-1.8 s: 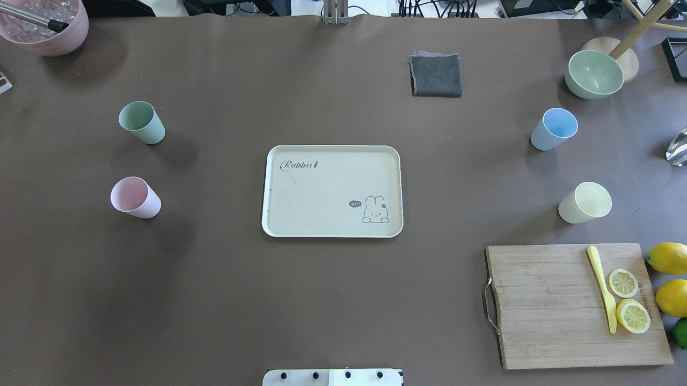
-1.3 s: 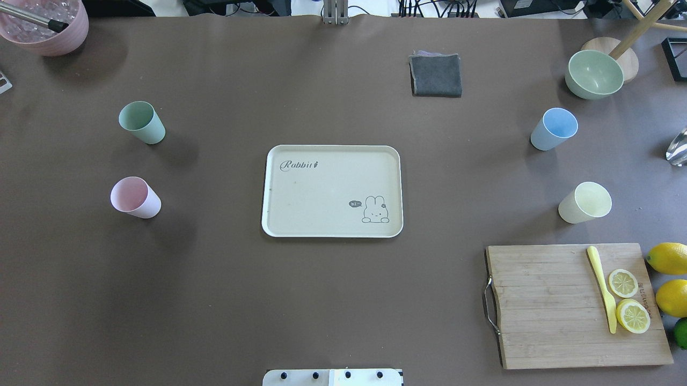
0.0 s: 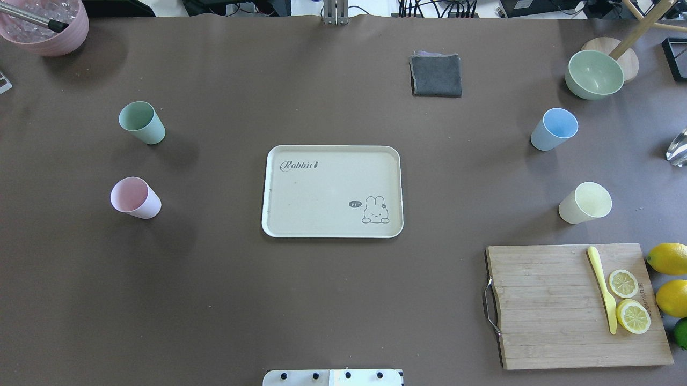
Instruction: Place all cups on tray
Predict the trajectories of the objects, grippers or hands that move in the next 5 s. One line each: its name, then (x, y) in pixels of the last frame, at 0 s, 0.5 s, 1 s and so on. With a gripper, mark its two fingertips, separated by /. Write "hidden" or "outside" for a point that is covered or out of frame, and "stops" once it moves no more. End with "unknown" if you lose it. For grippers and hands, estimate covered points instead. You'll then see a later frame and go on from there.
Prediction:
green cup: (142, 122) (142, 122) (142, 122) (160, 122) (185, 122) (211, 121) (260, 137) (290, 153) stops
robot's left gripper: outside (55, 77)/(90, 90) (101, 102)/(133, 113) (112, 114)/(139, 123) (134, 116)/(135, 116) (188, 115)/(189, 115) (259, 140)/(260, 140) (275, 151)/(277, 151) (261, 139)/(286, 143) (225, 115)/(262, 122) (220, 111)/(257, 119)
robot's right gripper: outside (673, 120)/outside (646, 123)/outside (643, 124)/outside (644, 124)/outside (645, 126)/outside (646, 127)/outside (644, 127)/outside (634, 125)/(679, 128) (607, 157)/(647, 163) (603, 192)/(640, 197)

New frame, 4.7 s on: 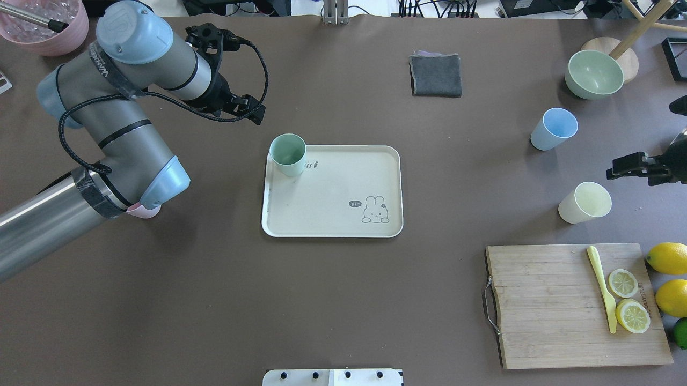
pale yellow cup: (585, 203) (585, 203) (585, 202) (560, 188) (472, 167) (404, 180) (378, 217) stops
pink cup: (135, 197) (135, 197) (135, 197) (135, 197) (135, 197) (135, 197) (135, 197) (135, 197) (135, 197) (144, 194) (156, 191)
robot's left gripper: (221, 112)/(258, 120) (219, 112)/(256, 119) (218, 112)/(255, 120) (218, 112)/(255, 120) (213, 109)/(250, 116) (158, 86)/(194, 96) (139, 84)/(175, 94) (113, 103)/(150, 114) (85, 155)/(122, 167) (105, 189)/(138, 200) (133, 196)/(135, 197)
robot's right gripper: (608, 175)/(647, 180) (596, 196)/(631, 201) (590, 204)/(609, 207) (563, 186)/(564, 187) (480, 166)/(481, 166) (416, 187)/(417, 187) (390, 215)/(396, 217) (390, 172)/(419, 184) (464, 106)/(507, 120) (542, 87)/(587, 93) (572, 92)/(617, 95)

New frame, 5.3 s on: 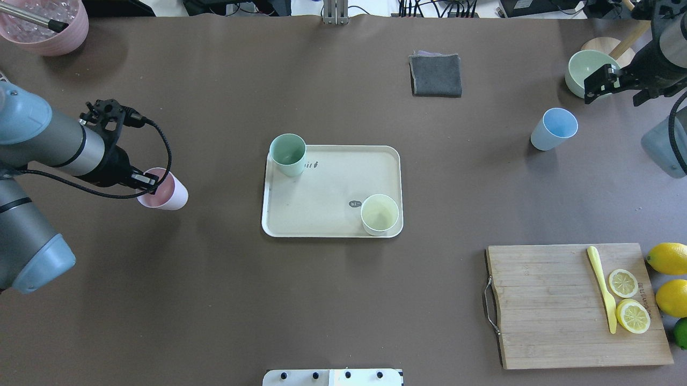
pink cup: (162, 189) (223, 197) (281, 212) (285, 207) stops
blue cup: (554, 129) (554, 129) (554, 129) (554, 129) (554, 129) (554, 129) (545, 125) (507, 121) (401, 138) (361, 162) (365, 160)
robot's left gripper: (153, 189)/(154, 190) (238, 205)/(239, 205) (266, 210)/(268, 211) (271, 204)/(273, 205) (239, 171)/(276, 176) (188, 130)/(226, 140) (182, 129)/(220, 139) (180, 129)/(217, 140) (134, 111)/(172, 123) (100, 105)/(137, 118) (96, 107)/(133, 120)
robot's right gripper: (587, 100)/(632, 101) (594, 113)/(635, 114) (592, 113)/(631, 114) (588, 110)/(626, 111) (575, 110)/(614, 111) (563, 126)/(599, 125) (563, 132)/(566, 132) (505, 119)/(507, 120) (405, 143)/(406, 144) (375, 162)/(378, 163) (373, 138)/(407, 152)

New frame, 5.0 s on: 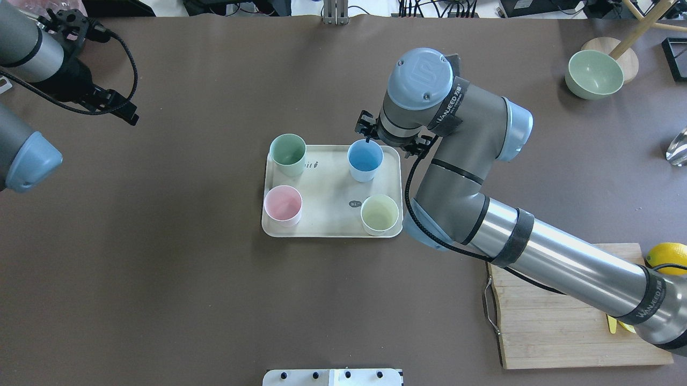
robot's left gripper: (96, 107)/(134, 120) (53, 100)/(93, 111) outside outside outside outside outside outside stops
robot's right gripper: (372, 139)/(405, 152) (436, 127)/(477, 136) (561, 116)/(603, 113) (679, 149)/outside outside outside outside outside outside outside outside

